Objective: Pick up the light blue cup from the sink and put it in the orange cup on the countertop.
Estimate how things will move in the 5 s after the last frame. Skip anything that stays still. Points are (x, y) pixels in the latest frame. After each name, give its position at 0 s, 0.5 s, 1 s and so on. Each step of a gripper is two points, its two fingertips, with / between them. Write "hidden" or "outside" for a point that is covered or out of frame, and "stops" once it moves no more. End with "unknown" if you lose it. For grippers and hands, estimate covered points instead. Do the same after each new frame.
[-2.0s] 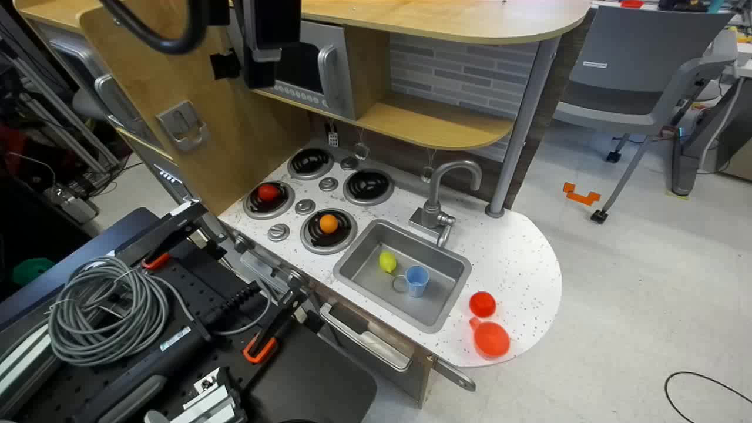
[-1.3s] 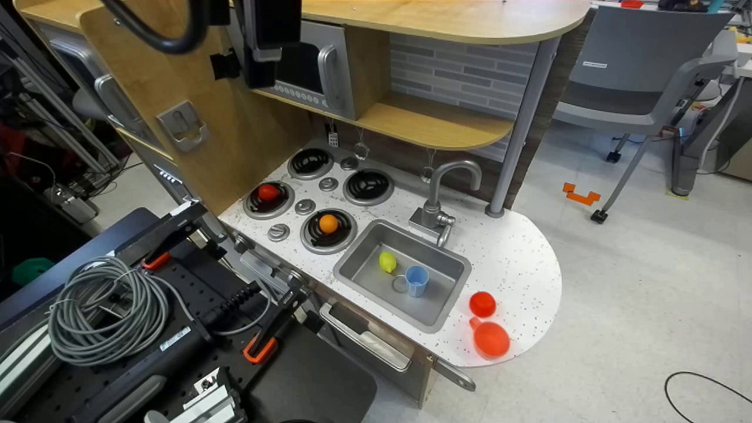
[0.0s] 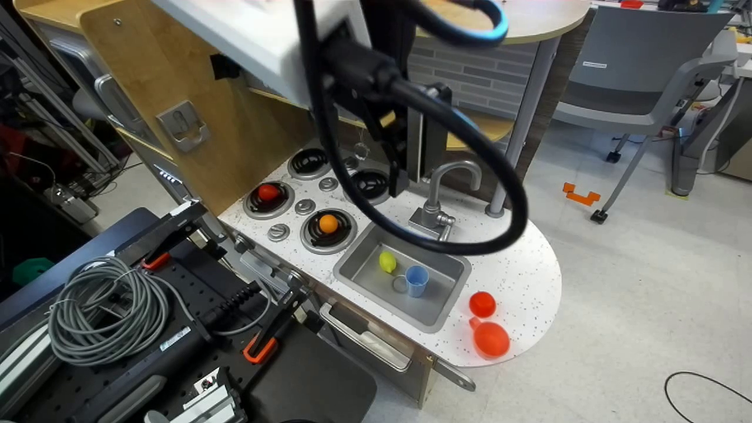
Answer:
gripper: (395, 189)/(333, 144) (424, 229)/(363, 201) (431, 226)/(375, 204) (448, 232)/(397, 214) (464, 251)/(415, 232) (456, 280)/(413, 258) (454, 289)/(416, 266) (455, 287)/(417, 266) (461, 290)/(422, 272) (459, 287)/(420, 271) (447, 289)/(426, 282)

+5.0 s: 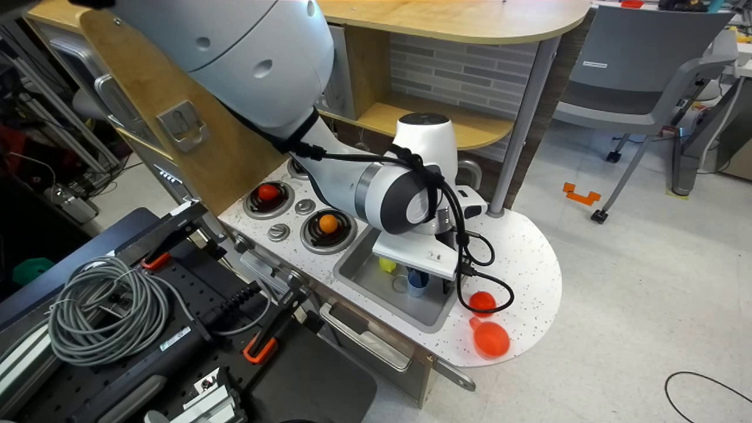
light blue cup: (417, 281) (417, 281) (418, 280) (426, 276) (446, 269) (480, 264) (504, 291) (508, 311) (504, 323) (499, 328) (496, 330)
gripper: (447, 289)/(426, 282) (433, 290)/(425, 287) (428, 282)/(426, 282) (437, 279)/(436, 279) (449, 267)/(448, 266) (490, 271)/(489, 270) (513, 302)/(512, 300) (514, 322)/(513, 321) (510, 335)/(509, 333) (504, 339)/(504, 337) (498, 332)/(497, 331)

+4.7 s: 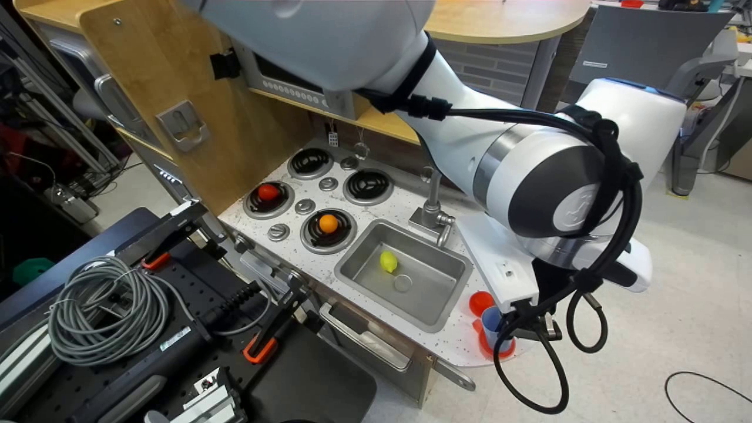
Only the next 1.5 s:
gripper: (502, 337)/(502, 335) (493, 334)/(492, 332) (487, 351)/(472, 323) (524, 346)/(483, 297)

